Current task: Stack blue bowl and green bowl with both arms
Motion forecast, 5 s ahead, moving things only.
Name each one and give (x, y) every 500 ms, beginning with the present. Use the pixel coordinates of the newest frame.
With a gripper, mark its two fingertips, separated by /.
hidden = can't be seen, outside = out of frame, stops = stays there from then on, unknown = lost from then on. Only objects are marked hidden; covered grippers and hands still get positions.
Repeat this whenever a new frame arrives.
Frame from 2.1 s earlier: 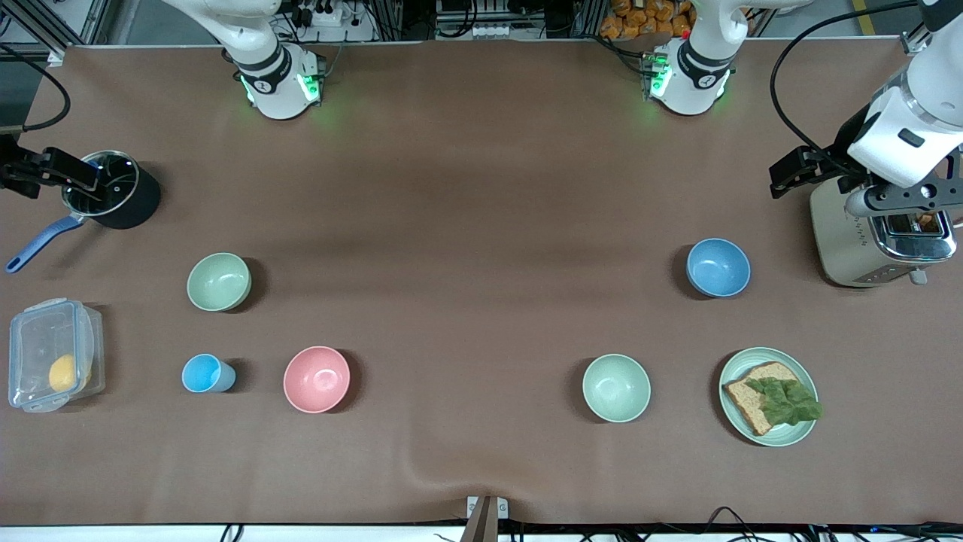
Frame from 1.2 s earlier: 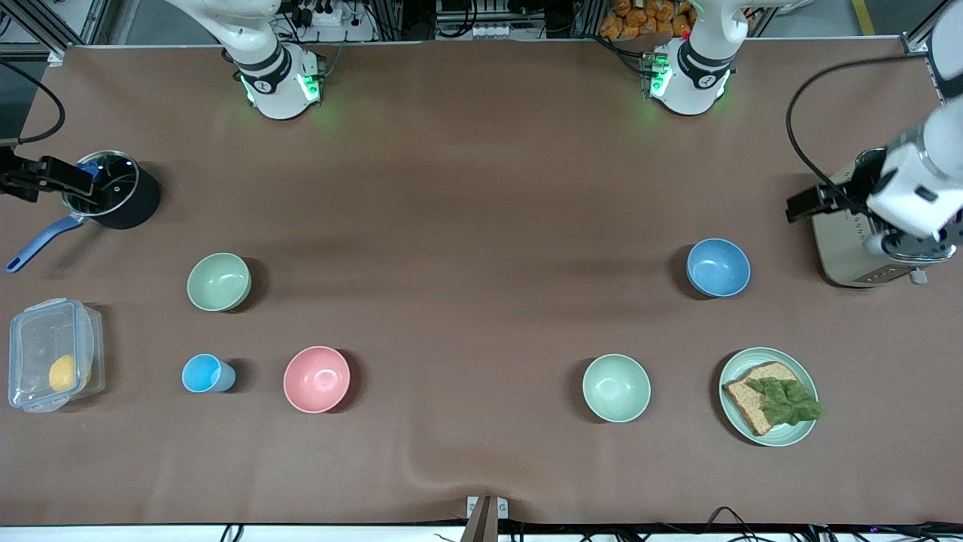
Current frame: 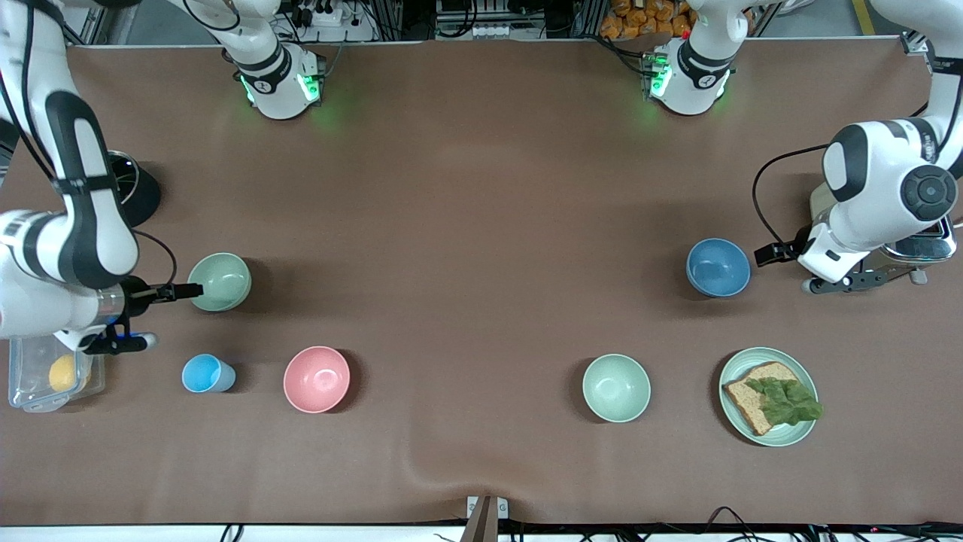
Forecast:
green bowl: (218, 282) (218, 282) (218, 282) (224, 282) (245, 280) (318, 272) (392, 266) (438, 262) (484, 257) stops
blue bowl: (718, 268) (718, 268) (718, 268) (719, 267) (721, 268) (726, 275) (728, 283) (711, 285) (694, 286) (680, 281) (666, 276)
robot's left gripper: (761, 264)/(804, 258) (747, 265)/(786, 259) (736, 267)/(772, 262) (735, 266)/(762, 262) (745, 267)/(747, 266) (752, 275)/(755, 275) (764, 284)/(766, 284) (754, 287)/(756, 287) (723, 286)/(726, 286) (716, 286)/(718, 286) (706, 280)/(709, 280)
robot's right gripper: (161, 293)/(199, 289) (174, 301)/(208, 297) (195, 292)/(212, 290) (206, 291)/(208, 291) (215, 289)/(217, 289) (299, 289)/(301, 288) (389, 274)/(390, 274) (446, 260)/(448, 259) (458, 261)/(460, 261) (448, 260)/(469, 258) (422, 268)/(460, 266)

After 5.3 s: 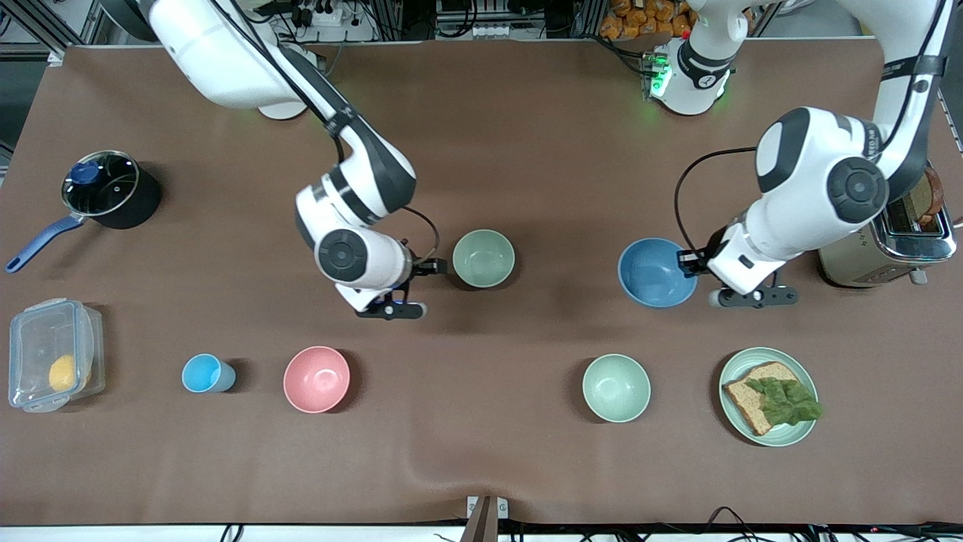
blue bowl: (658, 273) (639, 265) (621, 258) (603, 251) (602, 251) (598, 250) (573, 250) (539, 250) (515, 251) (496, 252) (483, 253)
robot's left gripper: (687, 274)/(689, 274) (661, 265)/(664, 265) (644, 256)/(646, 256) (633, 252)/(635, 251) (632, 252)/(634, 251) (627, 250)/(629, 250) (614, 245)/(617, 245) (569, 242)/(571, 242) (531, 247)/(533, 247) (511, 245)/(513, 244) (505, 245)/(507, 244)
robot's right gripper: (396, 268)/(437, 268) (358, 277)/(400, 278) (385, 286)/(424, 274) (413, 284)/(451, 270) (424, 267)/(460, 279) (424, 276)/(453, 299) (432, 271)/(459, 296) stops

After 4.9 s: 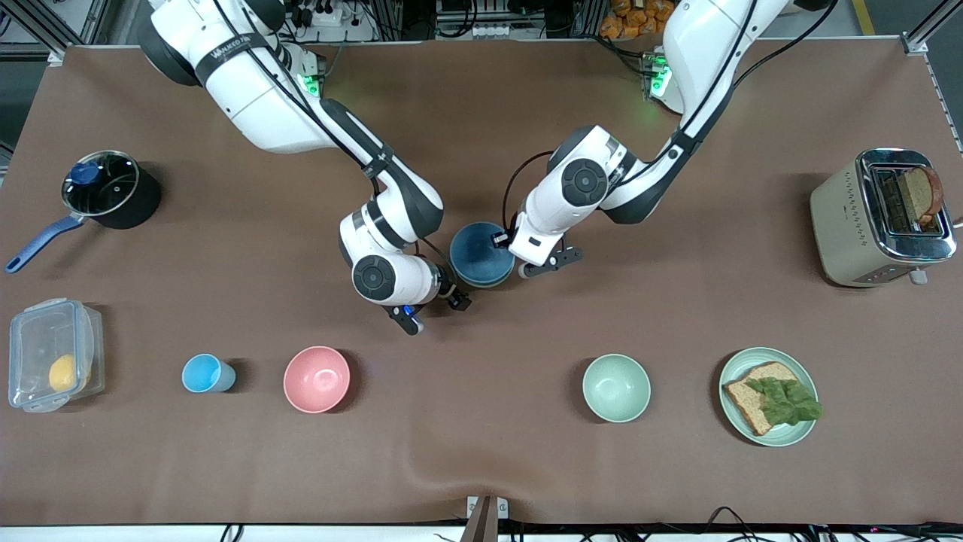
robot's left gripper: (506, 246)/(508, 245) (505, 245)/(507, 245) (504, 245)/(509, 243) (492, 254)/(522, 244) (555, 268)/(595, 252) (679, 246)/(726, 226) (740, 222)/(796, 207) (794, 212)/(854, 201) (799, 199)/(862, 190) (794, 195)/(858, 189) (794, 192)/(858, 187)
robot's right gripper: (437, 270)/(464, 296) (436, 272)/(462, 298) (436, 271)/(463, 298) (430, 280)/(458, 305) (396, 293)/(429, 314) (334, 302)/(374, 314) (216, 293)/(263, 286) (121, 243)/(175, 235) (91, 212)/(147, 208) (83, 205)/(140, 202) (73, 206)/(130, 204)

